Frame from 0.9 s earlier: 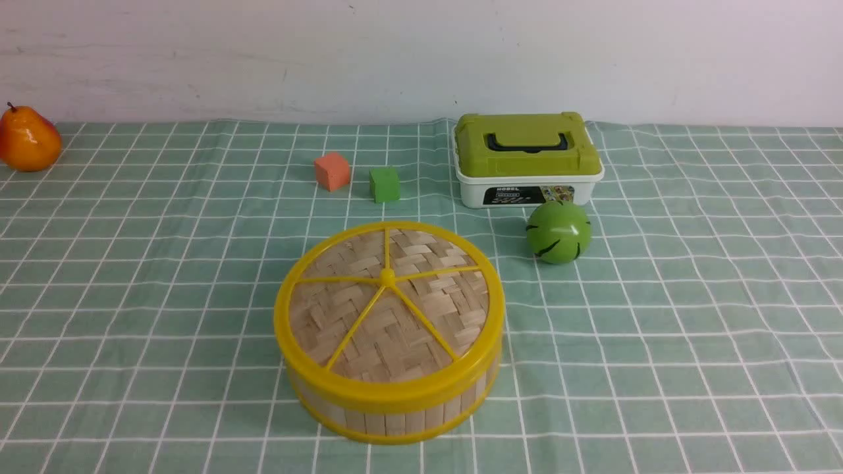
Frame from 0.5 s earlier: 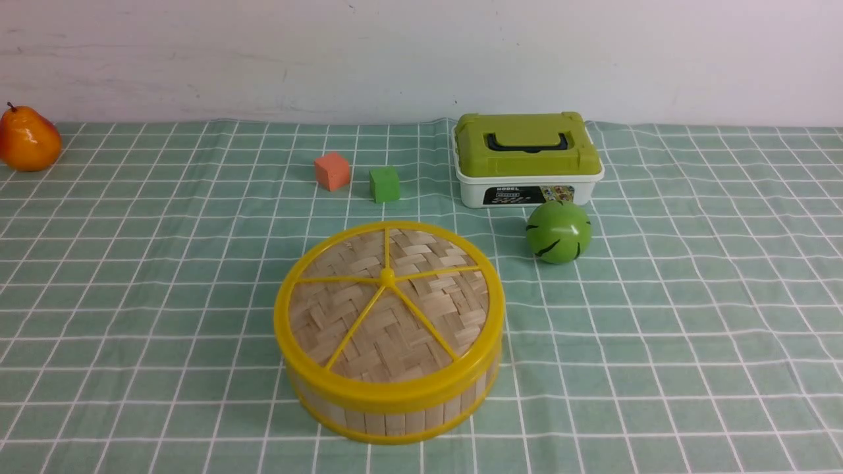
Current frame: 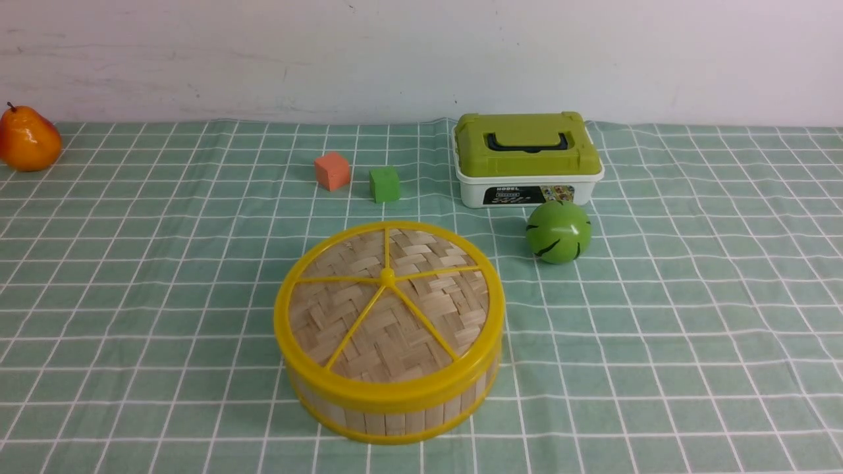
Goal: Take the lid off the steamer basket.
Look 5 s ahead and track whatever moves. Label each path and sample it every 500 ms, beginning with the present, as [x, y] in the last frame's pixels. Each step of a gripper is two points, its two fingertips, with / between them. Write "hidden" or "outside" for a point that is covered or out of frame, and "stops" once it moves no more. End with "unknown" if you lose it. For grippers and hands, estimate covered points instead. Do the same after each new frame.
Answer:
woven steamer lid with yellow rim: [390, 311] [390, 311] [390, 311] [390, 311] [390, 311] [390, 311] [390, 311] [390, 311] [390, 311] [400, 285] [427, 221]
robot's right gripper: outside outside outside outside outside outside [754, 312]/[755, 310] [470, 237]/[476, 231] [376, 287]/[407, 257] [374, 284]/[386, 273] [414, 184]/[422, 177]

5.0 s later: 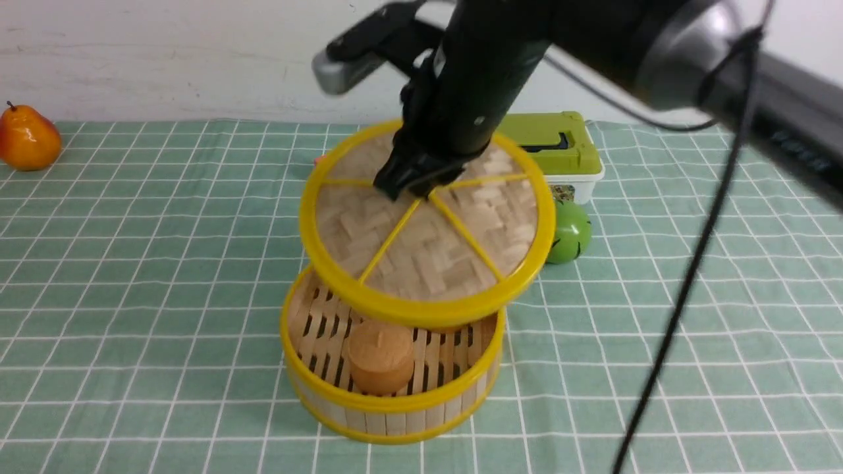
woven steamer lid with yellow rim: [427, 221] [726, 323] [665, 350] [662, 358] stops
robot's right gripper: [414, 184]/[422, 177] [701, 270]/[711, 266] [657, 315]/[667, 313] [703, 245]/[744, 235] outside outside outside outside outside outside outside

